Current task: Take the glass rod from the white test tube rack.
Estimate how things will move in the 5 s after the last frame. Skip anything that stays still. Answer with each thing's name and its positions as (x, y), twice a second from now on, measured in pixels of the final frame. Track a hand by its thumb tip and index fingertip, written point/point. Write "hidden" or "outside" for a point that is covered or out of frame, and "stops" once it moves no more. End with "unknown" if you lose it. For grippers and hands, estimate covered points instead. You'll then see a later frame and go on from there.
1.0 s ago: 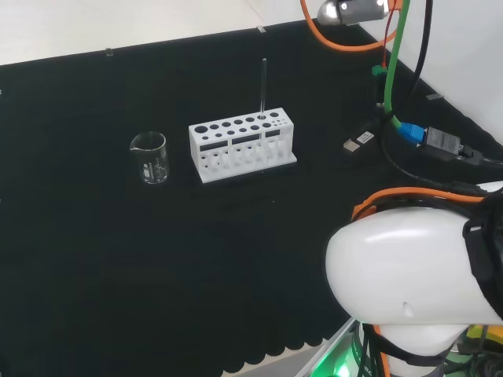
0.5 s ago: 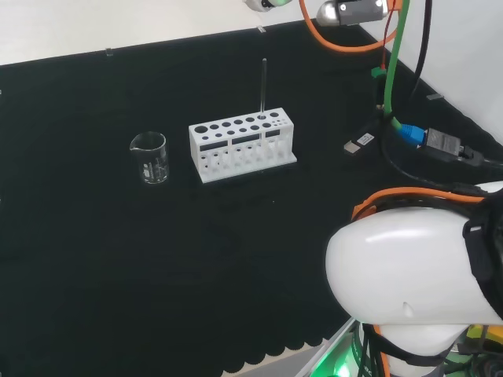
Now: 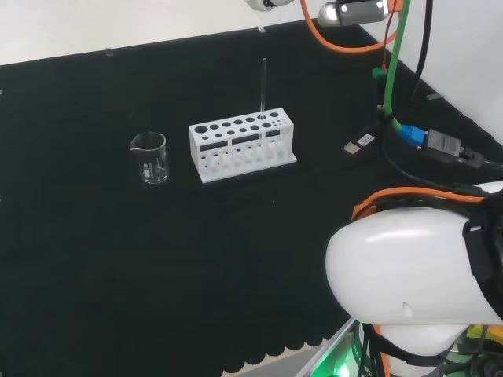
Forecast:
five-fingered robot hand: (251, 3)/(253, 0) (259, 2)/(260, 0) (258, 1)/(259, 0) (248, 2)/(249, 0) (240, 6)/(242, 0) (241, 10)/(243, 0) (244, 16)/(246, 0) (247, 26)/(249, 1) (248, 38)/(249, 8) (247, 47)/(249, 20) (245, 53)/(247, 29)

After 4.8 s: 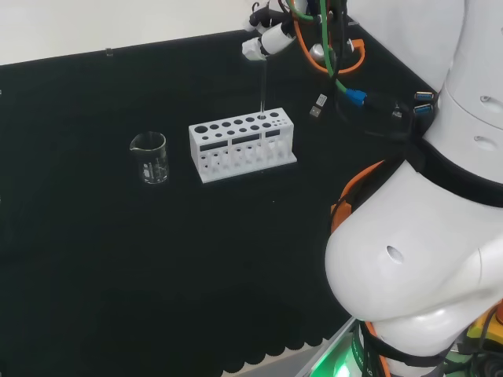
glass rod: (263, 108) (263, 108) (263, 108) (263, 108) (263, 108) (263, 108) (263, 108) (264, 107) (262, 103) (262, 89) (259, 76)
five-fingered robot hand: (246, 51)/(248, 26) (244, 56)/(245, 33) (243, 61)/(243, 41) (245, 69)/(247, 51) (250, 75)/(252, 61) (254, 78)/(253, 65) (254, 78)/(251, 65) (259, 77)/(256, 66) (259, 72)/(256, 62) (261, 59)/(255, 49) (260, 48)/(253, 37)

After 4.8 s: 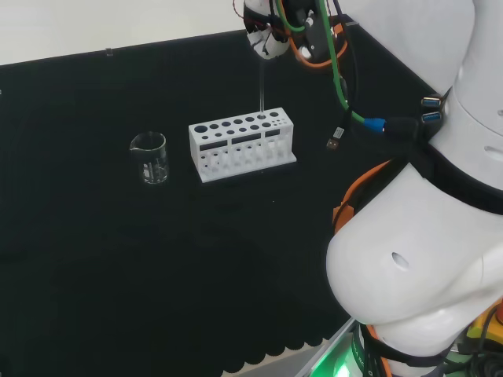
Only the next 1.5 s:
glass rod: (262, 80) (256, 70) (250, 59) (246, 51)
five-fingered robot hand: (262, 52)/(255, 41) (258, 43)/(250, 32) (254, 34)/(246, 24) (251, 27)/(242, 17)

